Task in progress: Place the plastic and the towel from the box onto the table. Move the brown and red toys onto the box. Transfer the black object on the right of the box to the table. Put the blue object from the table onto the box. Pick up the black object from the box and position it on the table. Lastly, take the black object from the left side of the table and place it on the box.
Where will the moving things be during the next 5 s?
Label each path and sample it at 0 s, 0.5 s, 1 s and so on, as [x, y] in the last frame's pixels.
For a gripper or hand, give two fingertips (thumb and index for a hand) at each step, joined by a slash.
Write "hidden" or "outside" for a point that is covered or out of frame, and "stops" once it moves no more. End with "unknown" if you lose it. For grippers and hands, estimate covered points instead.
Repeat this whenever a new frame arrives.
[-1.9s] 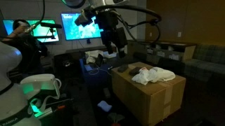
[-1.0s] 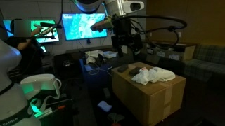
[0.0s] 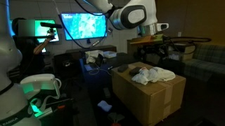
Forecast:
white plastic bag: [144, 76] [144, 76] [144, 76] [143, 77] [143, 77] [143, 78] [143, 77] [143, 75] [147, 74] [153, 74] [148, 72]
white towel: [162, 75] [162, 75] [162, 75] [162, 75] [162, 75] [162, 75] [162, 76] [161, 76] [161, 77] [162, 80] [160, 81]
human hand: [51, 35]/[53, 36] [52, 38]/[55, 39] [53, 40]/[55, 41] [53, 41]/[56, 43] [52, 43]/[55, 44] [51, 44]/[54, 45] [49, 41]/[52, 42] [45, 36]/[49, 37] [42, 33]/[45, 35] stops
gripper: [162, 63]/[146, 63] [163, 69]/[148, 68] [158, 71]/[144, 70] [155, 76]/[142, 74] [155, 77]/[142, 75] [155, 80]/[142, 79] [150, 81]/[144, 80] [147, 77]/[146, 77] [154, 73]/[153, 73] [163, 73]/[162, 73] [153, 71]/[152, 71]

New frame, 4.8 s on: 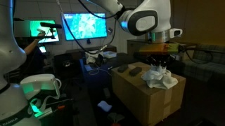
white plastic bag: [153, 73] [140, 71] [130, 68] [138, 67] [147, 69] [161, 71] [172, 80] [176, 105] hidden hidden hidden
white towel: [163, 81] [155, 81] [149, 81] [149, 81] [152, 84] [163, 93] [173, 108] hidden hidden hidden hidden
human hand: [42, 33]/[45, 34] [41, 33]/[44, 34] [40, 32]/[43, 34] [38, 31]/[41, 33] [35, 31]/[38, 32] outside outside [25, 43]/[28, 44] outside outside outside
gripper: [162, 72]/[161, 72] [139, 70]/[138, 70] [138, 71]/[137, 70] [145, 69]/[144, 69] [155, 71]/[153, 71] [173, 73]/[171, 72] [187, 80]/[185, 79] [195, 109]/[193, 107] outside outside outside

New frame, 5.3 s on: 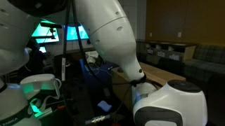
human hand: outside [28, 45]/[31, 47] [31, 50]/[34, 51] [34, 55]/[36, 56] [35, 58]/[37, 59] [35, 60]/[38, 61] [35, 62]/[37, 63] [34, 61]/[36, 63] [33, 57]/[35, 59] [29, 51]/[32, 53] [27, 43]/[30, 44]
gripper: outside outside outside outside/[133, 119] outside/[128, 122] outside outside outside outside outside outside

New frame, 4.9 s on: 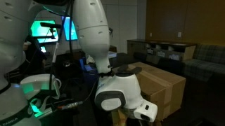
brown plush toy: hidden [178, 121] [180, 96] [180, 77] [173, 73] [166, 71] [161, 71] stops
human hand: [27, 43]/[30, 45] [28, 40]/[31, 41] [40, 39]/[42, 40] [50, 38]/[53, 40] [56, 40]/[59, 42] [59, 42]/[62, 43] [56, 41]/[59, 42] [49, 37]/[52, 39] [37, 37]/[40, 39] [31, 40]/[34, 42] [32, 45]/[35, 47]
gripper: outside outside [178, 97]/[175, 96] [173, 72]/[171, 72] [168, 69]/[166, 68] [162, 70]/[160, 70] [158, 71]/[156, 71] [161, 69]/[153, 70] [167, 71]/[153, 71] [162, 87]/[145, 83] [142, 106]/[127, 98]

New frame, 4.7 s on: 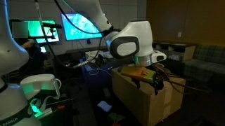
red plush radish toy: [116, 122] [116, 122] [116, 122] [116, 122] hidden hidden hidden hidden hidden [130, 117] [147, 90]
human hand: [31, 41]/[34, 43] [33, 47]/[36, 49] [35, 54]/[37, 55] [36, 59]/[38, 60] [36, 59]/[38, 61] [36, 61]/[38, 62] [36, 59]/[38, 60] [36, 56]/[38, 58] [35, 47]/[37, 49] [36, 39]/[38, 41] [42, 34]/[45, 35]
gripper: [156, 93]/[140, 88] [137, 110]/[123, 102] [129, 116]/[118, 108] outside/[115, 118] outside/[114, 122] outside outside outside outside [136, 117]/[134, 115] [154, 88]/[152, 87]

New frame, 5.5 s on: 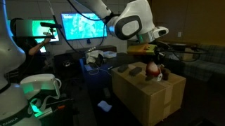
red plush radish toy: [152, 71] [145, 72] [140, 76] [140, 76] [141, 76] [141, 76] [141, 76] [141, 76] [141, 76] hidden hidden
human hand: [48, 36]/[51, 38] [50, 41]/[53, 42] [49, 42]/[52, 43] [47, 39]/[50, 40] [42, 36]/[45, 38] [36, 39]/[39, 41] [32, 43]/[35, 45] outside outside [32, 61]/[34, 63] [32, 61]/[34, 62]
gripper: [157, 69]/[155, 69] [150, 71]/[148, 70] [144, 79]/[142, 78] [149, 78]/[141, 75] [159, 75]/[145, 71] [173, 79]/[156, 74] [185, 110]/[164, 98] outside outside outside outside

